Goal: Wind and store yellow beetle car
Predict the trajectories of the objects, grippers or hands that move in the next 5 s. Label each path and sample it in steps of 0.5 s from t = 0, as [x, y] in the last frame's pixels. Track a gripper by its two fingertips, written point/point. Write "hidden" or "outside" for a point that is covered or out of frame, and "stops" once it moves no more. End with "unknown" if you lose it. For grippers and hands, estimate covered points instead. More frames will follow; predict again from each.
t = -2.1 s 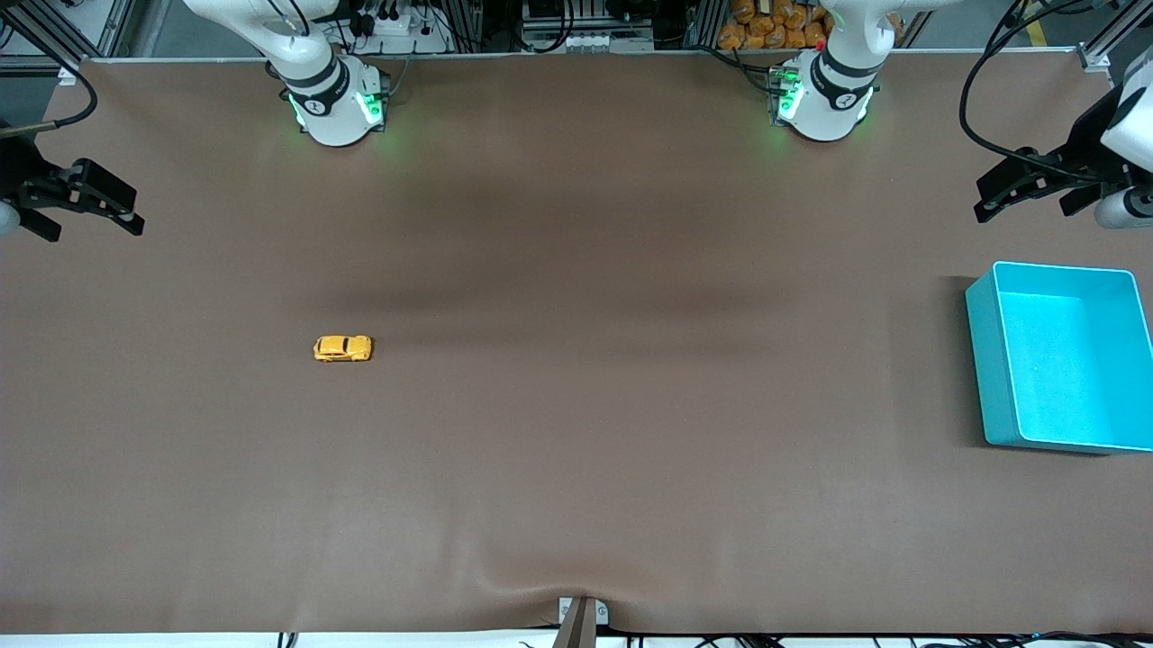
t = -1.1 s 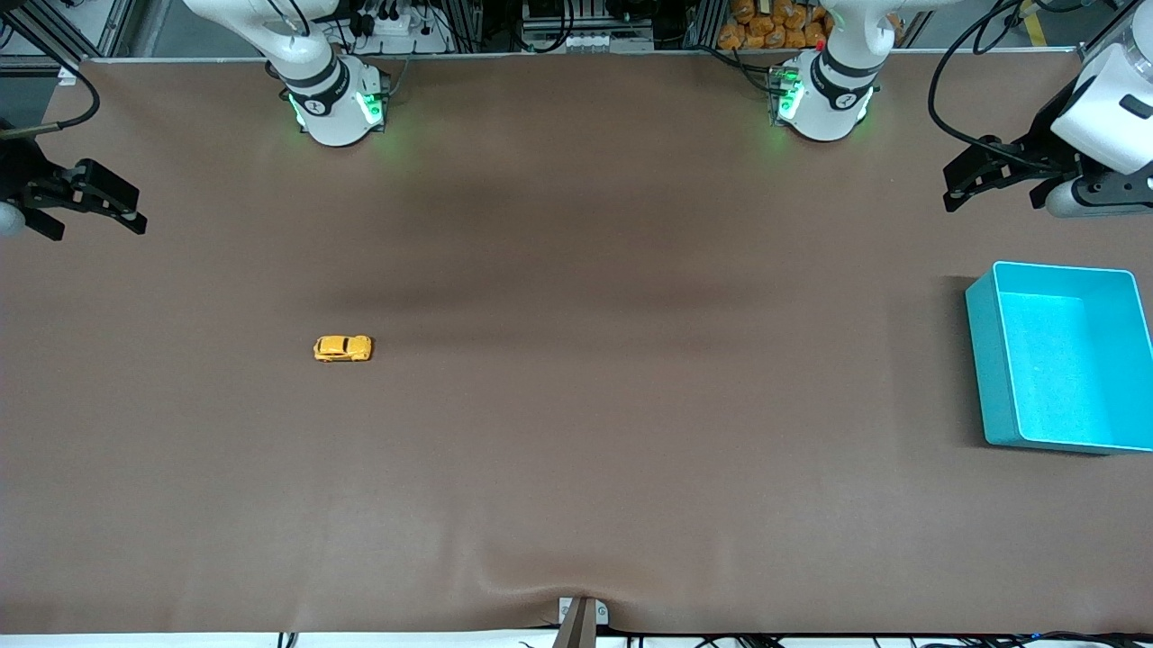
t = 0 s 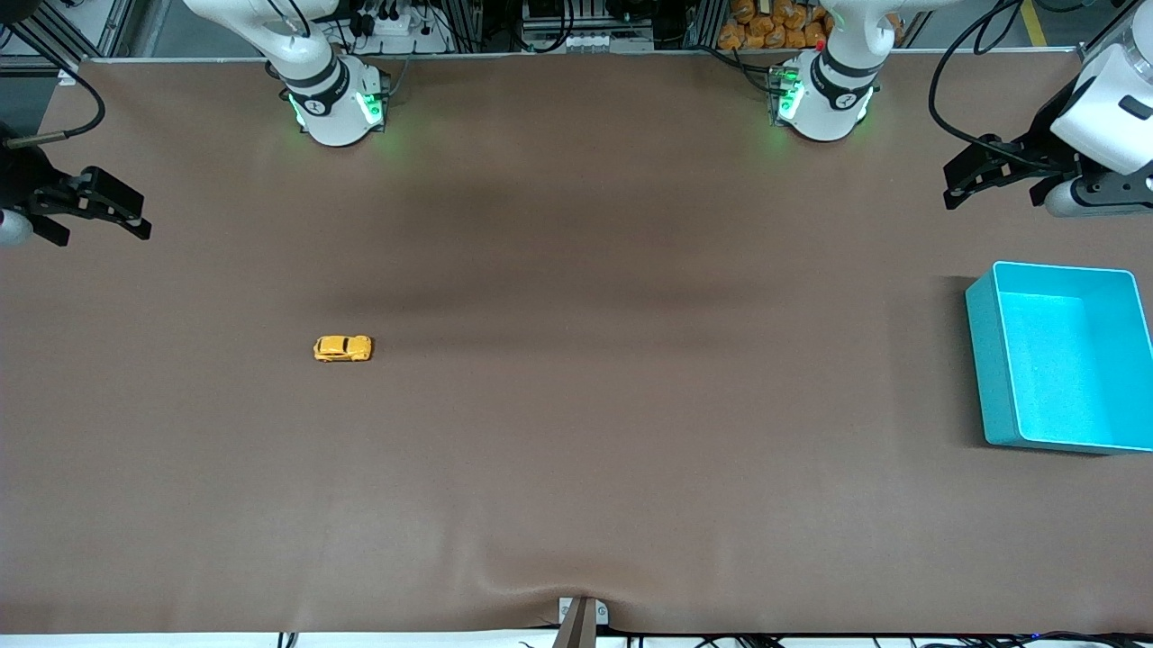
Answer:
robot's right gripper: [70, 239]/[146, 233] [70, 243]/[145, 237] [70, 244]/[146, 237] [86, 231]/[161, 222] [95, 234]/[170, 225] [105, 254]/[178, 245] [123, 262]/[193, 253] [143, 271]/[209, 260] [153, 272]/[217, 260] [187, 289]/[247, 278] [219, 298]/[277, 283]

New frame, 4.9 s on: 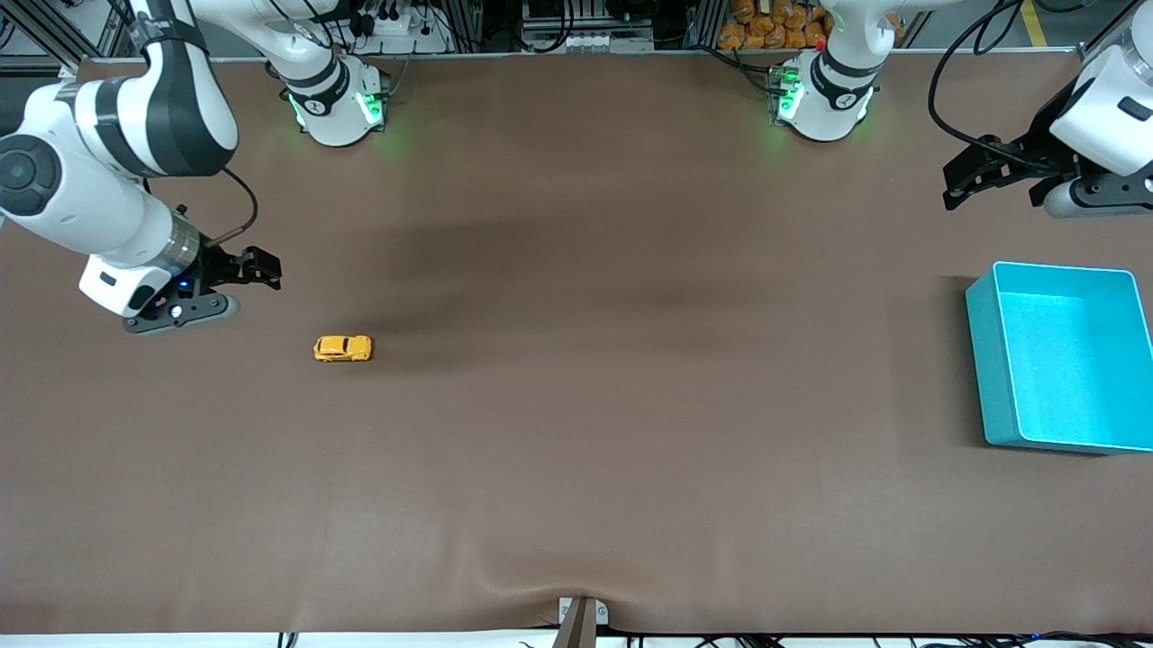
yellow beetle toy car: [342, 347] [342, 347] [342, 347] [342, 347] [342, 347] [342, 347] [342, 351] [342, 354] [327, 355] [309, 356] [292, 356]
robot's right gripper: [217, 297]/[274, 283] [235, 321]/[293, 304] [240, 336]/[293, 309] [263, 356]/[300, 317] [296, 372]/[315, 327] [331, 375]/[339, 334] [335, 371]/[341, 339] [337, 366]/[341, 345] [328, 366]/[332, 345] [306, 366]/[311, 345] [285, 365]/[289, 344]

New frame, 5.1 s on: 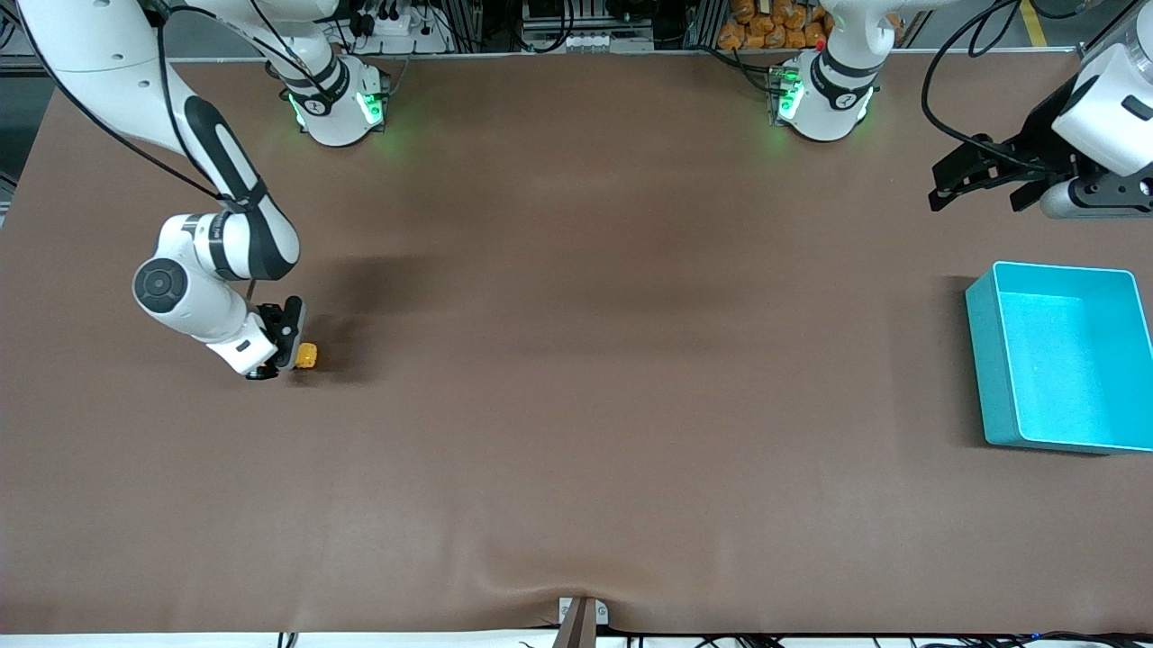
yellow beetle toy car: [290, 356] [263, 355] [239, 354] [223, 352] [249, 354] [301, 359] [376, 363] [572, 362] [768, 361] [931, 360] [931, 360]
robot's left gripper: [935, 203]/[1009, 204] [923, 201]/[997, 202] [923, 201]/[998, 202] [923, 201]/[998, 202] [923, 201]/[998, 202] [924, 200]/[998, 202] [924, 200]/[999, 202] [924, 200]/[999, 202] [924, 200]/[999, 202] [929, 202]/[1003, 203] [929, 252]/[998, 248]
robot's right gripper: [282, 365]/[287, 344] [255, 364]/[260, 343] [231, 363]/[236, 342] [213, 361]/[219, 340] [205, 361]/[211, 340] [171, 363]/[182, 319] [143, 366]/[156, 319] [103, 383]/[119, 331] [73, 398]/[98, 341] [64, 400]/[102, 342] [75, 387]/[115, 328]

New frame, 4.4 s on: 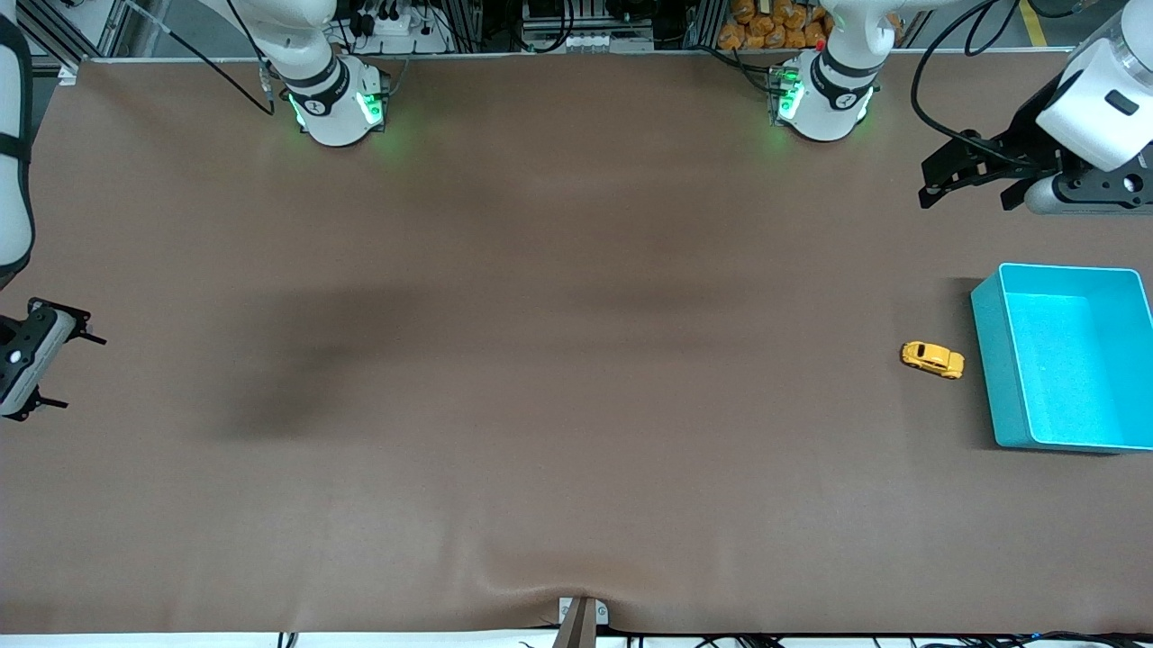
robot's left gripper: [926, 201]/[1000, 202] [931, 243]/[1001, 240] [951, 333]/[1008, 317] [967, 365]/[1017, 345] [957, 366]/[1004, 342] [950, 355]/[987, 326] [962, 370]/[980, 327] [970, 378]/[976, 331] [945, 373]/[954, 327] [933, 377]/[944, 333] [930, 375]/[939, 340]
robot's right gripper: [63, 401]/[99, 343] [74, 391]/[114, 333] [87, 378]/[133, 321] [57, 368]/[119, 321] [15, 355]/[95, 331] [17, 334]/[98, 324] outside/[69, 307] outside/[54, 292] outside/[69, 274] outside/[63, 265] outside/[63, 265]

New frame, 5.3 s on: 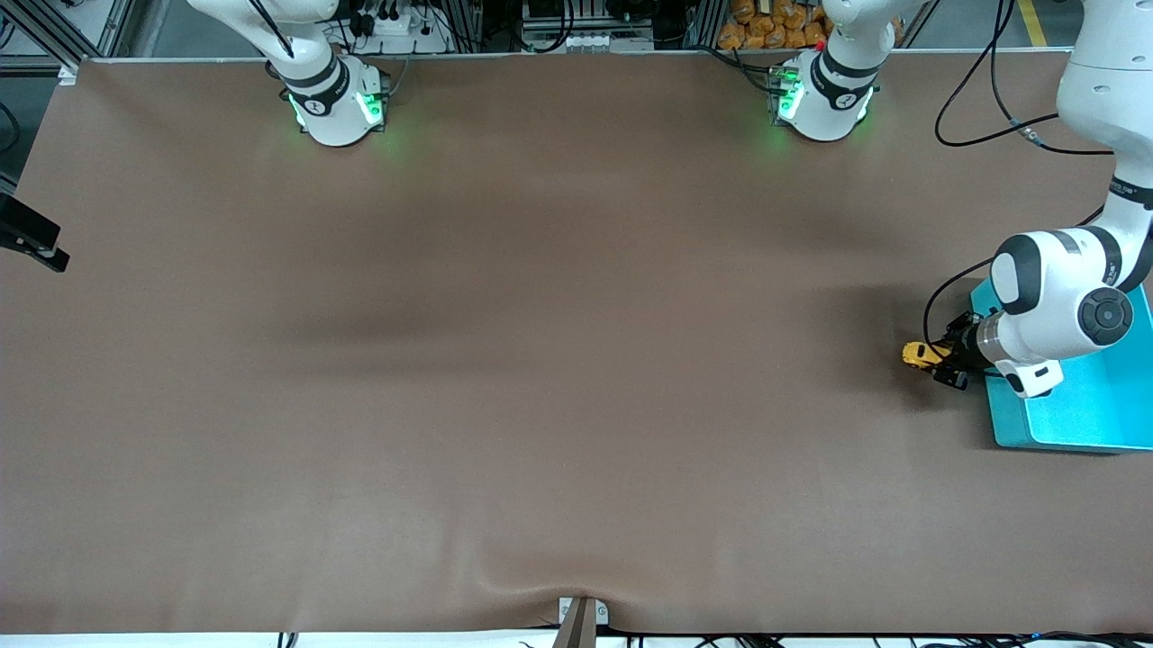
yellow beetle toy car: [931, 360] [948, 368] [964, 375] [989, 382] [1024, 387] [1051, 381] [1073, 369] [1081, 362] [1078, 360] [1060, 367] [1046, 371]
robot's left gripper: [930, 369]/[935, 348] [932, 377]/[938, 356] [952, 390]/[959, 367] [980, 391]/[991, 369] [1018, 396]/[1035, 376] [1041, 385]/[1064, 370] [1064, 369]/[1090, 359] [1073, 361]/[1100, 354] [1063, 358]/[1091, 357] [1045, 362]/[1073, 363] [1032, 368]/[1057, 368]
robot's right gripper: outside/[62, 265] outside/[64, 265] outside/[70, 265] outside/[75, 265] outside/[76, 265] outside/[76, 265] outside/[76, 265] outside/[75, 265] outside/[77, 263] [11, 264]/[88, 262] [32, 265]/[106, 262]

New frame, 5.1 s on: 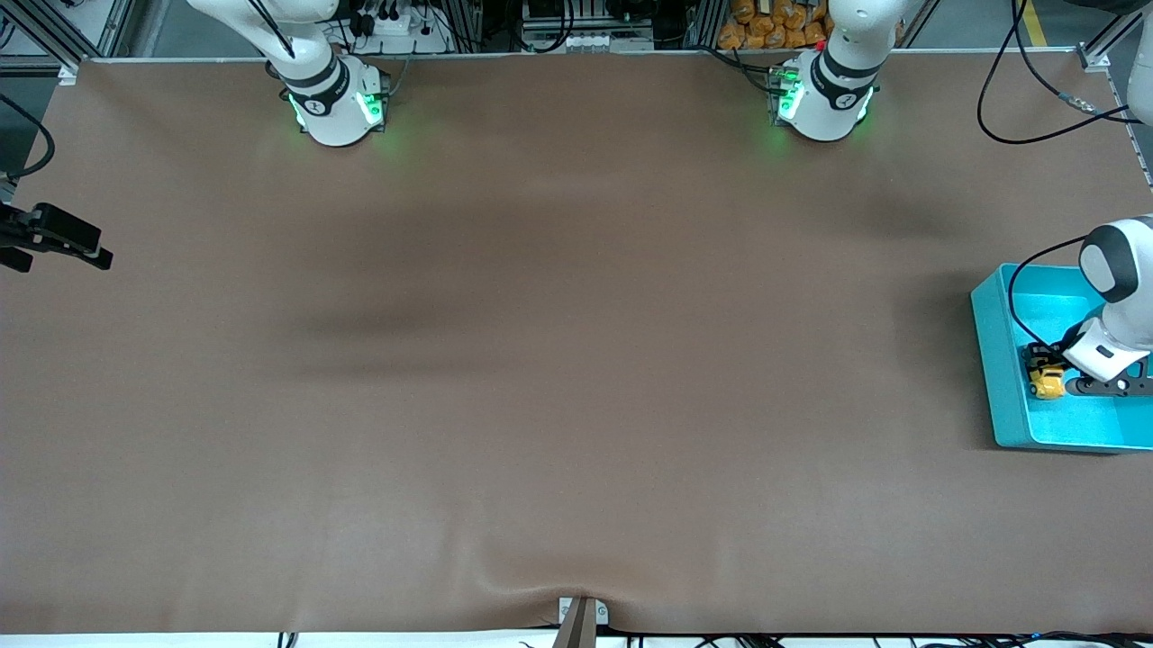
robot's left gripper: [1032, 368]/[1058, 368] [1022, 363]/[1060, 364] [1053, 370]/[1115, 371] [1056, 360]/[1120, 359] [1031, 346]/[1095, 342] [970, 300]/[1039, 294] [954, 250]/[1025, 245] [947, 220]/[1021, 217] [943, 204]/[1019, 205] [964, 193]/[1043, 195] [972, 194]/[1050, 195]
robot's right gripper: [33, 265]/[107, 262] [37, 265]/[112, 263] [35, 265]/[110, 263] [31, 264]/[107, 262] [27, 264]/[103, 262] [37, 267]/[113, 264] [51, 269]/[127, 265] [50, 274]/[127, 269] [52, 275]/[129, 270] stops

